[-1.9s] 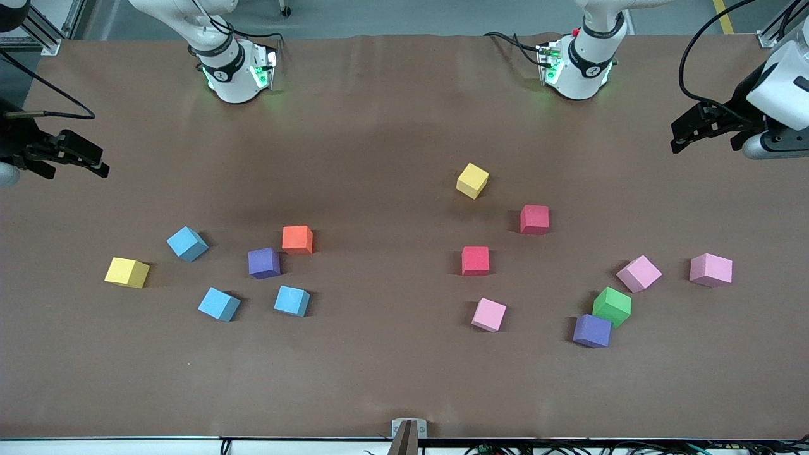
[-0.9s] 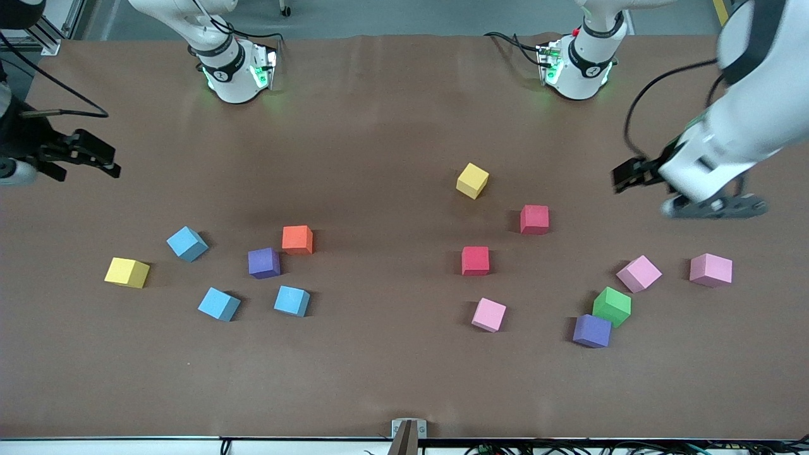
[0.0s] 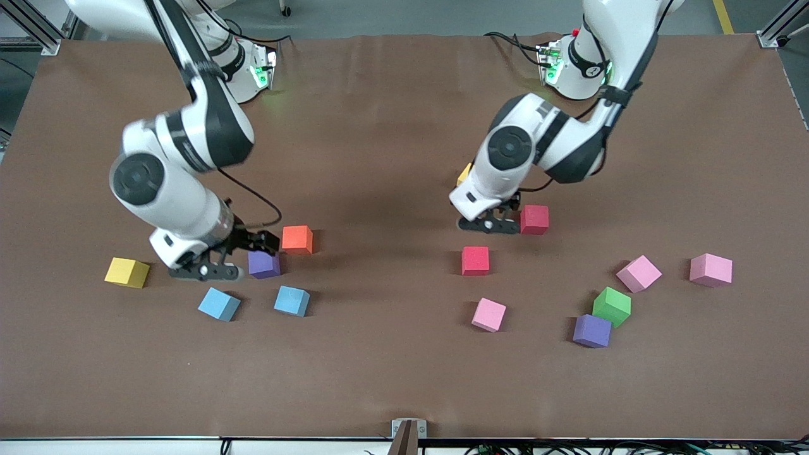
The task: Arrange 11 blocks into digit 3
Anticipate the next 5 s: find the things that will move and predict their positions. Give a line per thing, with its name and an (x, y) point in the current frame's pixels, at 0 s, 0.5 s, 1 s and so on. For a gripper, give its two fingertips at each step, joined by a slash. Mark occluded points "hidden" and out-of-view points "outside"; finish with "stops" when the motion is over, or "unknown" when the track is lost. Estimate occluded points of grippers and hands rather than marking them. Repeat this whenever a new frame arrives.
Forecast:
yellow block: (473, 181) (473, 181) (473, 181) (473, 181) (472, 181) (468, 179) (436, 178) (417, 179) stops
light blue block: (292, 301) (292, 301) (292, 301) (292, 301) (292, 301) (292, 301) (292, 301) (293, 304) (297, 305) (308, 297) (313, 278)
robot's left gripper: (463, 205)/(498, 209) (455, 171)/(483, 183) (463, 167)/(489, 182) (461, 168)/(486, 183) (459, 170)/(484, 184) (459, 174)/(477, 182) (425, 172)/(444, 176) (406, 178)/(425, 180) (404, 180)/(423, 180) (402, 180)/(425, 180) (400, 183)/(432, 183)
robot's right gripper: (233, 252)/(272, 253) (269, 282)/(303, 285) (272, 291)/(305, 296) (271, 295)/(304, 300) (275, 296)/(308, 302) (278, 297)/(305, 302) (281, 299)/(302, 302) (281, 302)/(303, 305) (284, 303)/(306, 306) (295, 298)/(317, 300) (297, 278)/(321, 276)

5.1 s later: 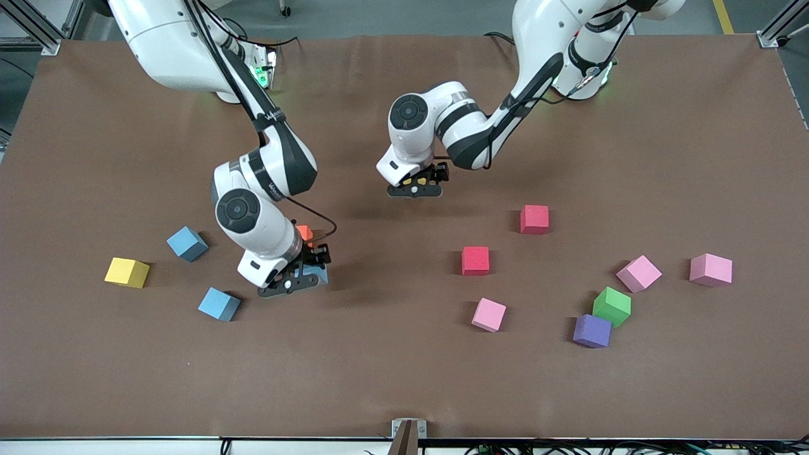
light blue block: (313, 270) (327, 244) (363, 212) (381, 188) (380, 182) (384, 187) (388, 186) stops
red block: (475, 260) (475, 260) (475, 260) (475, 260) (475, 260) (475, 260) (475, 260) (475, 260) hidden (455, 218) (451, 205)
robot's left gripper: (403, 183)/(435, 183) (421, 206)/(456, 204) (455, 247)/(491, 243) (473, 265)/(507, 260) (468, 266)/(502, 261) (462, 267)/(495, 263) (463, 265)/(485, 263) (466, 266)/(486, 264) (465, 243)/(484, 235) (450, 225)/(463, 211) (450, 212)/(458, 195)
robot's right gripper: (298, 272)/(321, 267) (313, 250)/(328, 233) (357, 218)/(362, 198) (375, 195)/(377, 176) (377, 190)/(377, 173) (380, 196)/(381, 179) (385, 194)/(385, 177) (387, 194)/(387, 177) stops

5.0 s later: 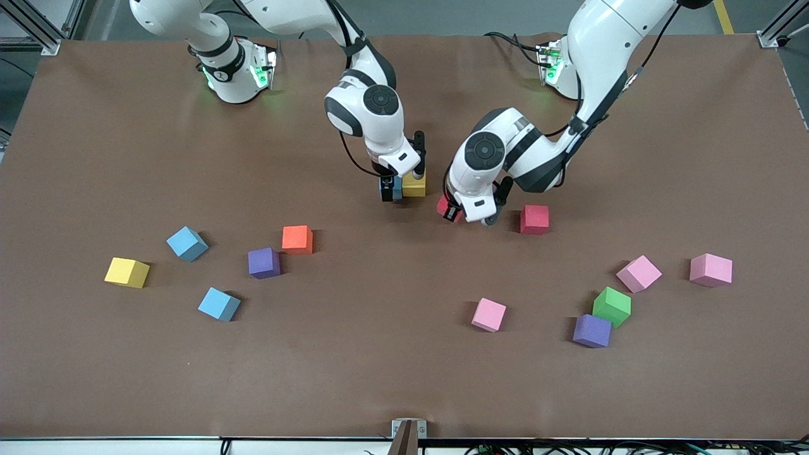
red block: (451, 206) (451, 194) (444, 188) (442, 185) stops
orange block: (297, 239) (297, 239) (297, 239) (297, 239) (297, 239) (297, 239) (297, 239) (301, 241) (321, 239) (365, 230) (385, 220)
robot's left gripper: (450, 213)/(458, 197) (453, 204)/(455, 186) (446, 197)/(445, 179) (446, 193)/(442, 175) (443, 190)/(440, 173) (440, 188)/(437, 171) (439, 190)/(436, 172) (439, 189)/(437, 172) (441, 195)/(437, 165) (437, 194)/(434, 164) (445, 186)/(443, 155)
robot's right gripper: (388, 199)/(388, 171) (375, 190)/(378, 160) (300, 229)/(317, 197) (250, 242)/(285, 222) (270, 233)/(305, 230) (272, 240)/(305, 240) (281, 241)/(314, 240) (288, 244)/(309, 241) (302, 247)/(323, 243) (353, 234)/(374, 233) (374, 228)/(394, 227)

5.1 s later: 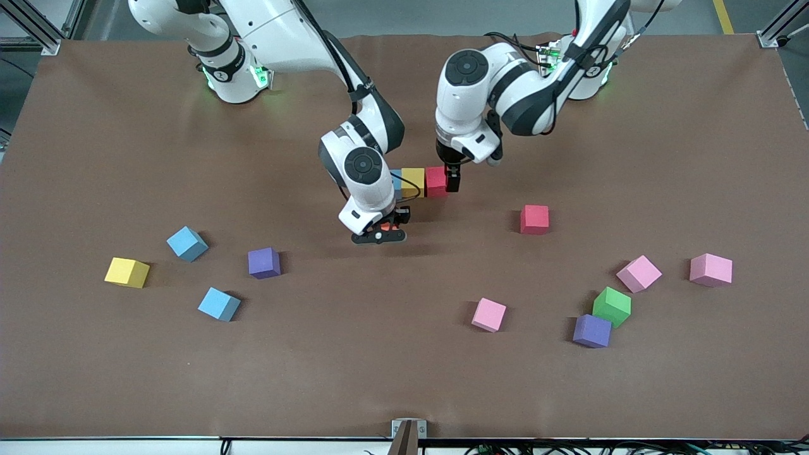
robot's left gripper: (449, 189)/(447, 158) (488, 226)/(493, 192) (522, 268)/(536, 234) (535, 300)/(554, 269) (521, 321)/(541, 291) (507, 330)/(527, 302) (495, 335)/(511, 306) (492, 332)/(506, 302) (489, 330)/(503, 301) (486, 327)/(496, 308) (493, 331)/(502, 314)
robot's right gripper: (375, 227)/(395, 226) (380, 220)/(400, 219) (379, 214)/(399, 212) (380, 211)/(399, 209) (380, 211)/(399, 209) (380, 210)/(399, 208) (380, 210)/(400, 208) (381, 208)/(413, 204) (371, 212)/(404, 206) (295, 249)/(330, 241) (248, 265)/(282, 254)

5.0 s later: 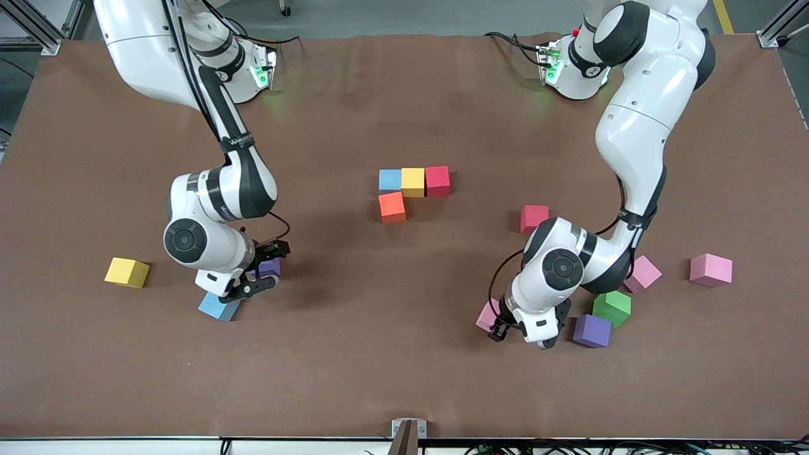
pink block: (493, 316) (506, 310) (524, 288) (566, 281) (587, 281) (592, 278) (593, 275) (576, 268) (571, 262) stops
purple block: (264, 263) (264, 263) (264, 263) (264, 263) (285, 266) hidden hidden hidden hidden hidden hidden
robot's left gripper: (494, 331)/(502, 314) (507, 326)/(516, 307) (524, 303)/(533, 282) (572, 298)/(581, 276) (592, 300)/(601, 277) (594, 295)/(605, 273) (596, 292)/(607, 270) (575, 285)/(585, 263) (572, 280)/(583, 258) stops
robot's right gripper: (248, 266)/(281, 254) (237, 269)/(270, 258) (240, 271)/(272, 259) (251, 272)/(273, 264) (269, 274)/(290, 265) (327, 270)/(348, 261) (382, 254)/(403, 248) (388, 248)/(408, 241) (388, 245)/(408, 238) (388, 241)/(407, 234) (386, 238)/(406, 231)

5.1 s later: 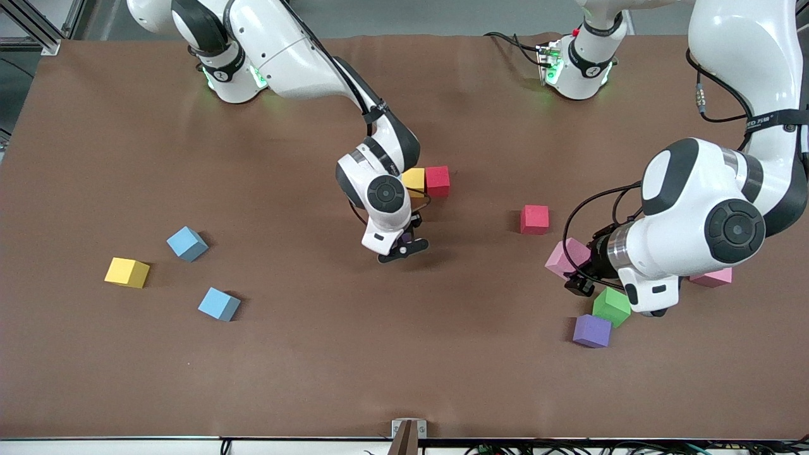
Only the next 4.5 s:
robot's right gripper: (385, 237)/(405, 230) (384, 234)/(404, 228) (383, 233)/(403, 228) (383, 233)/(403, 228) (383, 233)/(403, 228) (382, 233)/(402, 228) (381, 232)/(400, 228) (365, 235)/(395, 229) stops

